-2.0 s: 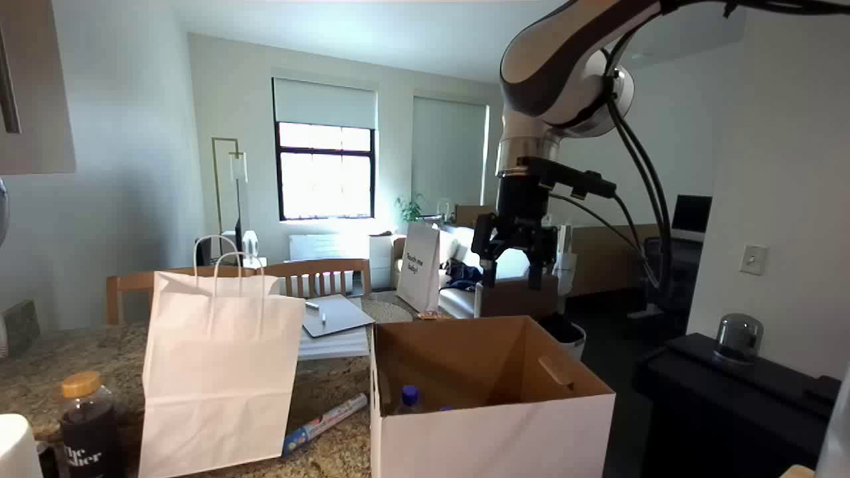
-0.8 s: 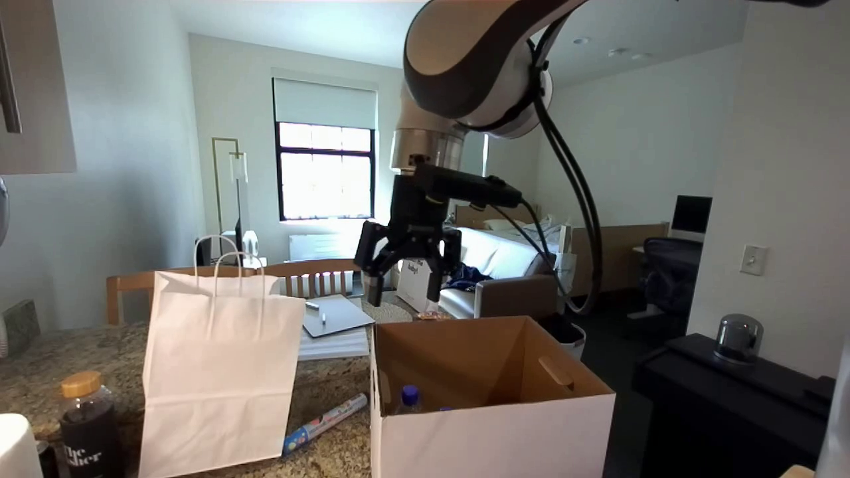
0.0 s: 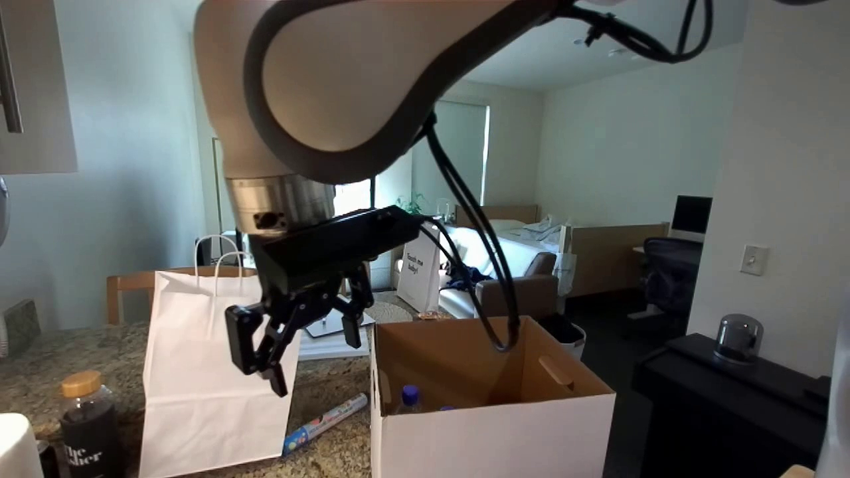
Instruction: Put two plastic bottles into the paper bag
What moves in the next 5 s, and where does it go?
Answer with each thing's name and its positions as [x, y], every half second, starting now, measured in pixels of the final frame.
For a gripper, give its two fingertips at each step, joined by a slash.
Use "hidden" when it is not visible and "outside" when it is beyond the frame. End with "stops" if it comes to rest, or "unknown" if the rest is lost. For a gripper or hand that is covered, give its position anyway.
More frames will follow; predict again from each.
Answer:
clear plastic bottle with blue cap: hidden hidden hidden hidden hidden hidden hidden hidden hidden [244, 405] [345, 319]
gripper: [352, 344]/[286, 385] [259, 402]/[171, 461] [250, 419]/outside [205, 453]/outside outside outside outside outside outside [249, 374]/[223, 389] [357, 284]/[335, 289]

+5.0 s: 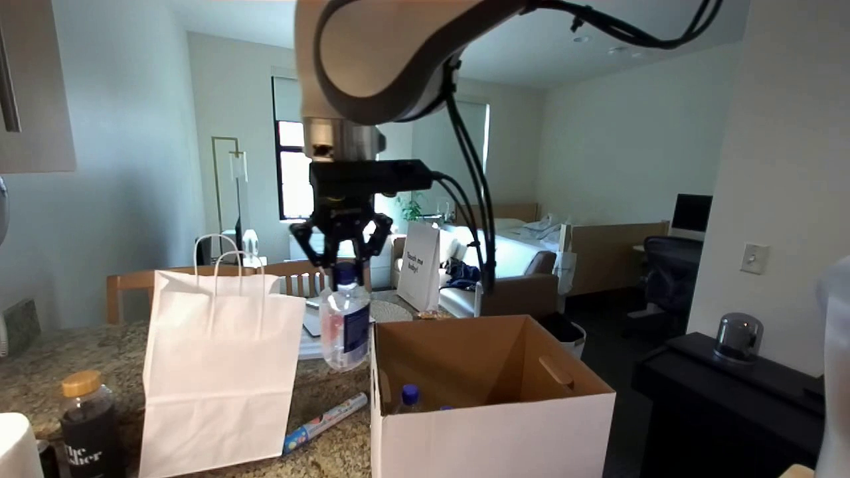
clear plastic bottle with blue cap: [345, 319] [449, 292] [446, 334] [451, 378] [454, 404] [447, 414] [446, 421] [454, 420] stops
gripper: [357, 284]/[335, 289] [464, 262]/[444, 261] [492, 301]/[474, 296] [450, 364]/[431, 359] [471, 389]/[451, 384] [412, 387]/[394, 377] [437, 393]/[407, 369] [472, 396]/[422, 371] [473, 362]/[415, 365] [422, 265]/[358, 281] [361, 276]/[308, 297]

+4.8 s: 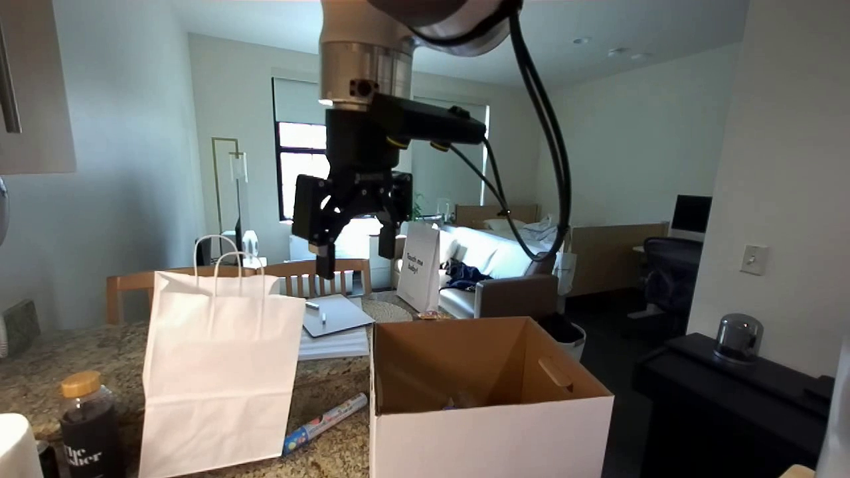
clear plastic bottle with blue cap: hidden hidden hidden hidden hidden hidden hidden hidden hidden [299, 447] [328, 389]
gripper: [387, 256]/[331, 275] [310, 343]/[254, 384] [251, 455]/outside outside outside outside outside outside outside [277, 465]/outside [314, 349]/[283, 374]

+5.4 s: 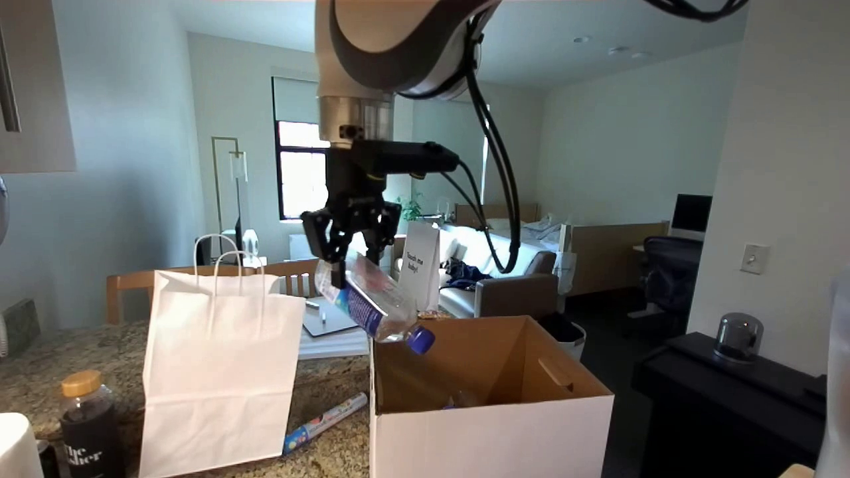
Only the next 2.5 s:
clear plastic bottle with blue cap: [371, 301] [438, 279] [464, 313] [453, 408] stops
gripper: [371, 278]/[341, 287] [445, 262]/[417, 265] [493, 251]/[445, 249] [509, 245]/[455, 240] [520, 262]/[465, 263] [539, 246]/[496, 259]

